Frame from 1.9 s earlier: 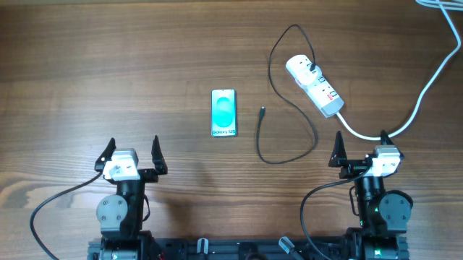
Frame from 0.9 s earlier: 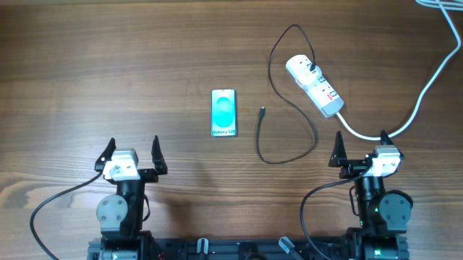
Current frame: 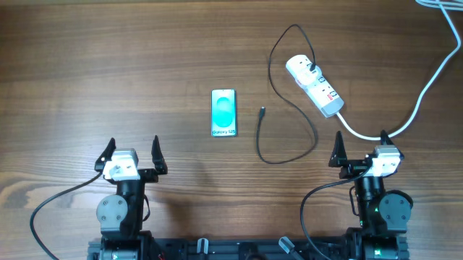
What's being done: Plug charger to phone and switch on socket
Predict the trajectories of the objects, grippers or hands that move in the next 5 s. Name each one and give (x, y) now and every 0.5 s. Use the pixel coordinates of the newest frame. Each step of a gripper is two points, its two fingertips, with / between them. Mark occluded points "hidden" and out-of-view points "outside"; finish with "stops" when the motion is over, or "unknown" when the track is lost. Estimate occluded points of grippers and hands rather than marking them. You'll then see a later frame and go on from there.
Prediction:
robot's left gripper: (116, 139)/(155, 137) (116, 139)/(155, 137) (127, 137)/(165, 139) (179, 145)/(206, 170) (175, 152)/(202, 195) (144, 135)/(168, 170) (126, 123)/(153, 162) (173, 64)/(188, 96) (185, 65)/(193, 80) (171, 37)/(196, 33) (170, 54)/(212, 48)

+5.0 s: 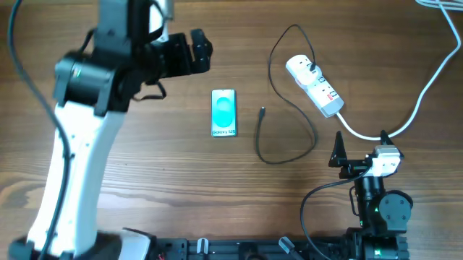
robot's left gripper: (170, 54)/(212, 48) (194, 69)/(234, 69) (202, 81)/(241, 76) (208, 96)/(244, 95) (201, 100)/(236, 98) (207, 99)/(241, 96) (211, 107)/(244, 107) (208, 107)/(240, 106) (208, 107)/(240, 106) (208, 108)/(240, 106) (207, 115)/(239, 115)

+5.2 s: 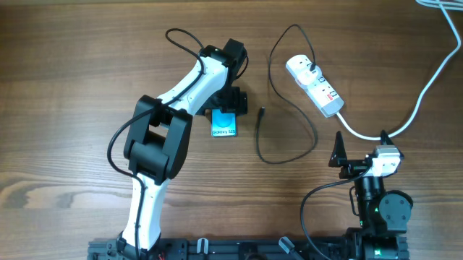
blue-screen smartphone: (224, 113) (224, 113) (224, 113) (224, 113) (221, 113) (221, 111) (220, 110) (222, 105) (235, 88) (235, 69) (234, 69)
robot's left gripper: (208, 115)/(239, 114) (208, 117)/(239, 116) (208, 117)/(239, 116) (209, 117)/(238, 116) (212, 116)/(235, 116) (212, 116)/(235, 115) (212, 115)/(234, 114) (209, 108)/(232, 105) (230, 97)/(245, 81) (234, 81)/(237, 57) (233, 81)/(236, 54)
robot's right gripper: (339, 132)/(381, 131) (339, 132)/(381, 131) (339, 132)/(380, 131) (339, 132)/(381, 131) (339, 132)/(381, 131) (339, 132)/(381, 131) (339, 132)/(381, 131) (339, 132)/(381, 131) (339, 132)/(381, 131) (339, 132)/(381, 131) (323, 139)/(325, 142)

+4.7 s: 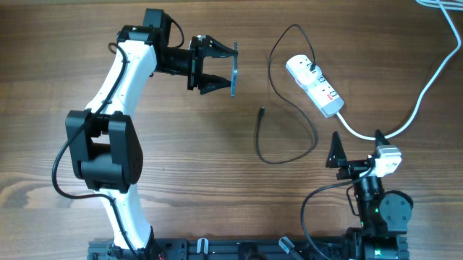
blue-screen smartphone: (234, 69) (234, 69) (234, 69) (234, 69) hidden hidden hidden hidden hidden hidden (247, 80)
robot's right gripper: (335, 133)/(373, 131) (329, 149)/(316, 144) (339, 103)/(358, 129) (234, 115)/(277, 109) (216, 83)/(248, 80) (223, 75)/(245, 74) (229, 73)/(242, 73) (231, 73)/(240, 73) (234, 73)/(236, 73) (233, 72)/(235, 73) (247, 78)/(248, 80)

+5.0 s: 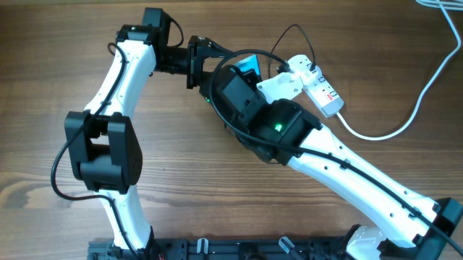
blue-screen smartphone: (247, 80) (238, 82) (235, 82) (234, 79) (211, 73) (166, 84) (143, 93) stops
robot's left gripper: (234, 76)/(236, 56) (234, 74)/(235, 56) (234, 71)/(235, 58) (235, 65)/(235, 64) (223, 70)/(223, 70) (148, 92)/(148, 91) (142, 92)/(143, 91) stops
robot's right gripper: (247, 78)/(248, 80) (239, 76)/(239, 78) (236, 75)/(236, 78) (228, 60)/(235, 85) (285, 58)/(319, 85) (262, 100)/(296, 112) (251, 117)/(274, 123) (255, 122)/(267, 124) (256, 120)/(265, 121) (258, 119)/(263, 120) (258, 118)/(261, 118)

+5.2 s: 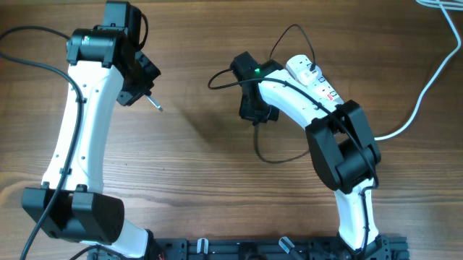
blue-screen smartphone: (143, 91) (187, 42) (202, 34) (206, 36) (209, 38) (210, 38) (211, 38) (211, 38) (210, 38) stops
black charger cable: (287, 101) (279, 102) (270, 101) (267, 98) (267, 93) stops
robot's left gripper: (142, 90)/(143, 90) (192, 46)/(193, 46) (207, 39)/(207, 39) (211, 40)/(211, 40) stops
robot's right gripper: (259, 118)/(260, 118) (244, 111)/(245, 111) (223, 117)/(223, 117) (221, 106)/(221, 106) (224, 96)/(225, 96) (225, 97)/(225, 96) (224, 97)/(225, 97) (223, 96)/(223, 96) (222, 95)/(222, 95) (220, 92)/(220, 92) (211, 89)/(225, 83)

